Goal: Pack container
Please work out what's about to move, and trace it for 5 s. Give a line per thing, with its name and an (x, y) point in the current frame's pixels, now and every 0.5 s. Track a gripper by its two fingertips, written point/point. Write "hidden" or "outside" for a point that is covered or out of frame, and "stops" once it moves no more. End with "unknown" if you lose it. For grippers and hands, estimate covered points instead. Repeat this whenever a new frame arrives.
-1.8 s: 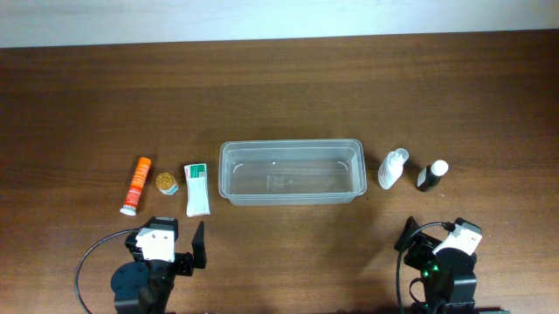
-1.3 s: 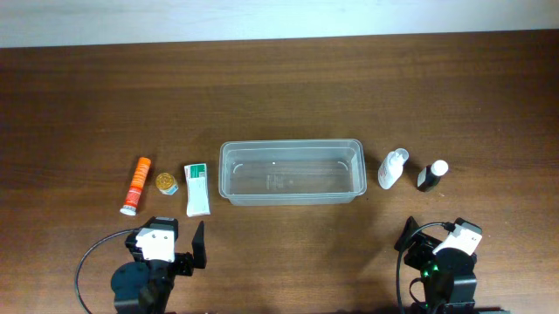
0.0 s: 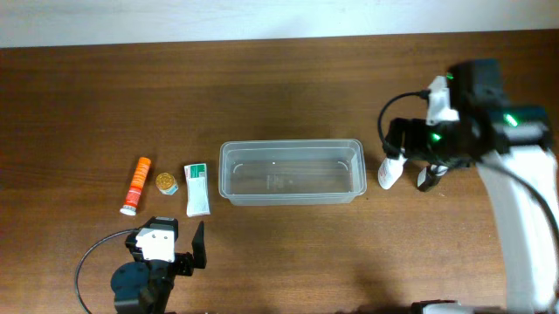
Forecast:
white spray bottle: (392, 168) (392, 168) (397, 169) (391, 152) (356, 156) (340, 162) stops
robot's right gripper: (386, 145)/(432, 152) (386, 161)/(406, 164) (397, 164)/(402, 165) (400, 152)/(406, 152) (351, 155)/(357, 156) (334, 158)/(352, 162) (360, 138)/(393, 147) (445, 145)/(481, 162) (428, 162)/(451, 170) (427, 169)/(443, 174) (431, 171)/(437, 173)

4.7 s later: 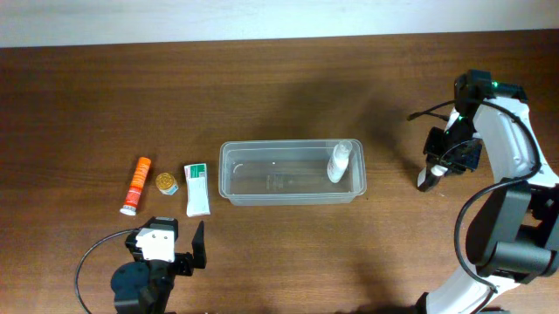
dark bottle with white cap: (431, 176) (429, 171) (404, 137) (333, 148) (316, 159) (314, 162) stops
robot's left gripper: (154, 221)/(199, 224) (154, 221)/(199, 224) (154, 221)/(199, 224) (154, 221)/(199, 224) (154, 221)/(199, 224) (154, 221)/(199, 224) (154, 221)/(199, 224) (154, 219)/(199, 222) (178, 218)/(219, 228) (143, 196)/(190, 192) (123, 146)/(172, 145)
robot's right gripper: (429, 169)/(440, 174) (433, 177)/(438, 178) (409, 138)/(416, 138) (325, 147)/(331, 147) (311, 153)/(317, 152) (313, 161)/(318, 161) (307, 161)/(334, 160) (349, 121)/(392, 125) (475, 111)/(522, 143) (498, 115)/(541, 152) (498, 115)/(541, 152)

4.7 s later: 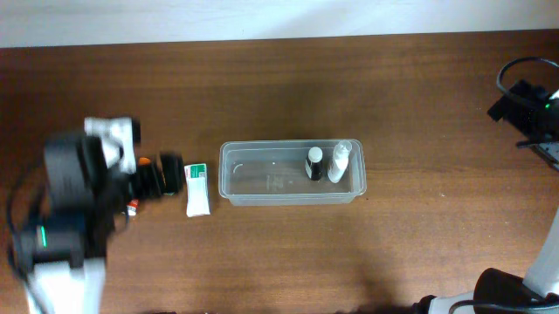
orange tube with white cap: (135, 186) (135, 186) (135, 186) (134, 186) (125, 172) (166, 141) (250, 137) (266, 158) (273, 167) (275, 178) (276, 180)
robot's left gripper: (126, 163)/(177, 156) (104, 157)/(151, 151) (101, 178)/(139, 174) (120, 192)/(144, 190) (127, 192)/(134, 191) (148, 115)/(157, 118) (260, 139)/(263, 148) (266, 155)/(268, 162) (272, 163)/(273, 171) (268, 160)/(271, 171) (254, 138)/(261, 157)

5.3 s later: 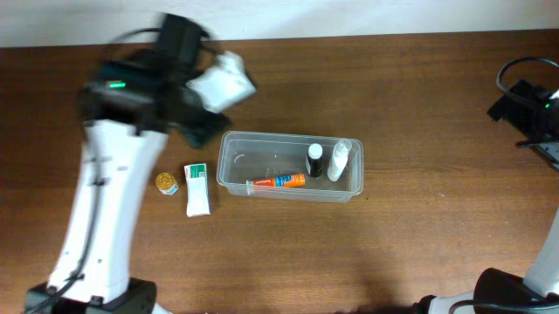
small jar with gold lid: (167, 183) (167, 183) (167, 183) (167, 183) (168, 183) (164, 175) hidden hidden hidden hidden (294, 164)
robot's left gripper: (196, 105)/(215, 127) (143, 156)/(166, 154) (151, 178)/(174, 173) (152, 184)/(173, 181) (162, 189)/(180, 186) (161, 194)/(176, 192) (177, 132)/(194, 132) (259, 139)/(274, 145) (279, 158)/(292, 164) (282, 166)/(299, 174) (236, 136)/(267, 149)

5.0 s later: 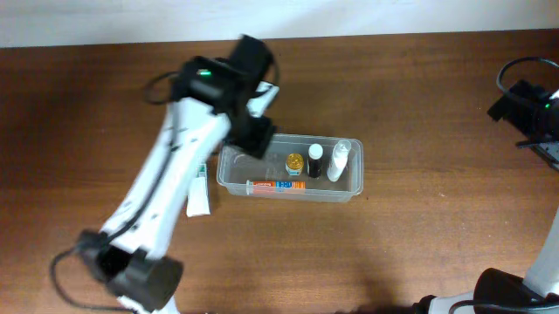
white and green box: (197, 189) (198, 189) (199, 189) (199, 188) (204, 177) (245, 157) (262, 152) (263, 158) (264, 163) stops
robot's left gripper: (228, 136)/(261, 149) (176, 161)/(208, 161) (190, 197)/(219, 195) (188, 195)/(209, 193) (186, 171)/(200, 171) (240, 134)/(248, 144) (254, 141)/(258, 155) (235, 119)/(258, 153) (85, 115)/(148, 121) (10, 161)/(89, 148) (5, 169)/(86, 155)
robot's right gripper: (498, 115)/(541, 152) (498, 115)/(541, 152) (498, 115)/(541, 152) (498, 115)/(541, 152) (498, 115)/(541, 152) (498, 115)/(541, 152) (498, 115)/(541, 152) (498, 115)/(541, 152) (498, 115)/(542, 152) (491, 114)/(536, 149) (465, 180)/(519, 208)

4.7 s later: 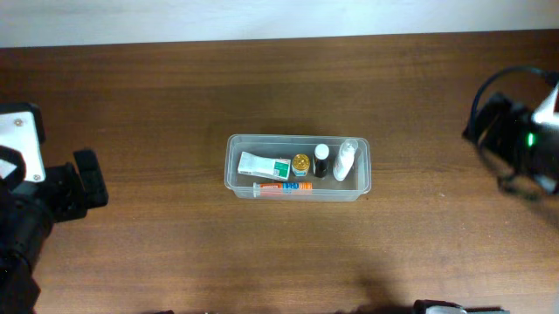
robot's left gripper: (6, 168)/(87, 154) (5, 169)/(86, 155) (4, 170)/(86, 156) (4, 170)/(86, 155) (4, 170)/(86, 156) (4, 170)/(86, 155) (2, 180)/(88, 167) (119, 193)/(174, 199) (146, 210)/(196, 219) (165, 210)/(210, 222) (165, 210)/(210, 222)
robot's right gripper: (473, 119)/(525, 151) (458, 210)/(509, 236) (429, 216)/(469, 236) (413, 223)/(450, 242) (410, 228)/(447, 247) stops

